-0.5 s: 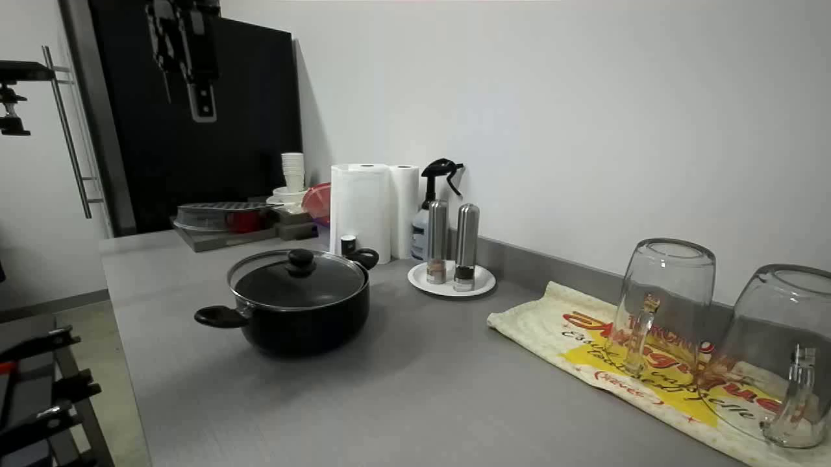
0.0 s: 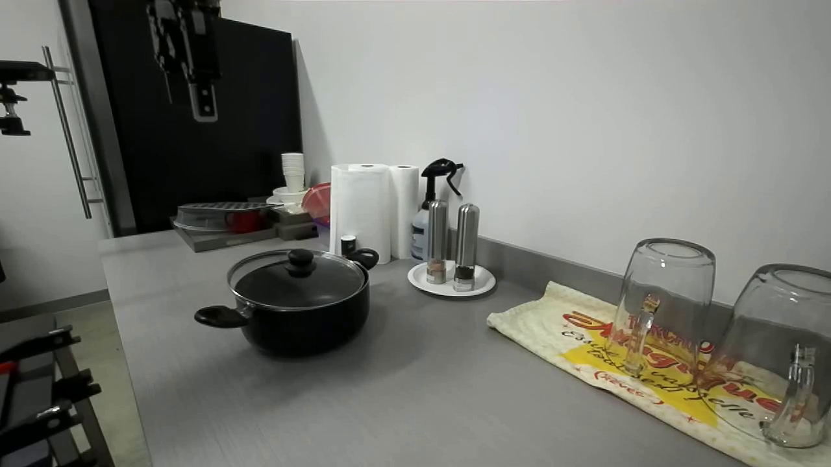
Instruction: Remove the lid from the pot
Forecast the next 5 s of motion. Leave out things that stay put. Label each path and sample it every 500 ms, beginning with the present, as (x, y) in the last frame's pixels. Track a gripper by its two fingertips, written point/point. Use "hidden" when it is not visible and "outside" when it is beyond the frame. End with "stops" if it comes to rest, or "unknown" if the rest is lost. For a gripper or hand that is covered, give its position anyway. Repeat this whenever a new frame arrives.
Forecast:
gripper: (206, 119)/(184, 106) (265, 105)/(234, 100) (302, 176)/(274, 166) (306, 242)/(282, 225) (319, 259)/(296, 240) (325, 263)/(303, 244) (316, 257)/(294, 238) (311, 256)/(290, 236) (309, 262)/(288, 241) (302, 270)/(285, 252) (297, 269)/(287, 257)

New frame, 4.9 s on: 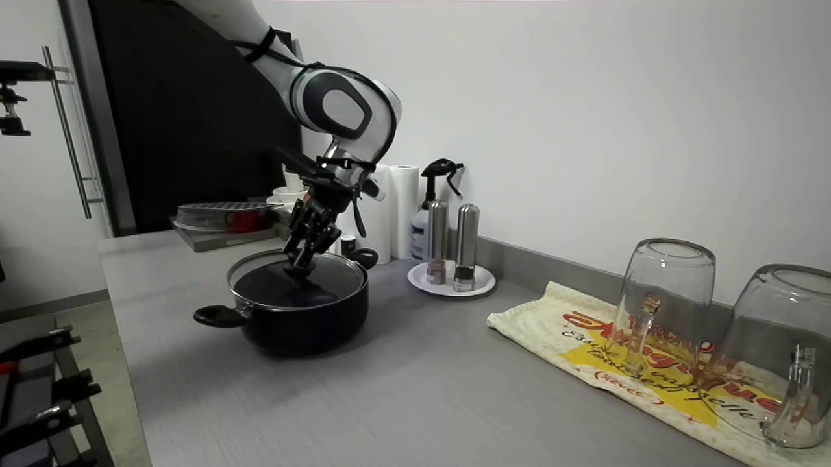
glass pot lid with black knob: (297, 278) (298, 235) (299, 193) (299, 154) (283, 166) (260, 203) (244, 235) (246, 238) (254, 258) (260, 267) (261, 269)
gripper: (297, 269)/(287, 257) (305, 254)/(294, 243) (317, 179)/(301, 175) (302, 135)/(285, 137) (290, 145)/(272, 146) (269, 190)/(251, 189) (253, 223)/(235, 221) (255, 223)/(238, 220) (263, 248)/(247, 246) (267, 257)/(251, 255) (268, 257)/(251, 255)

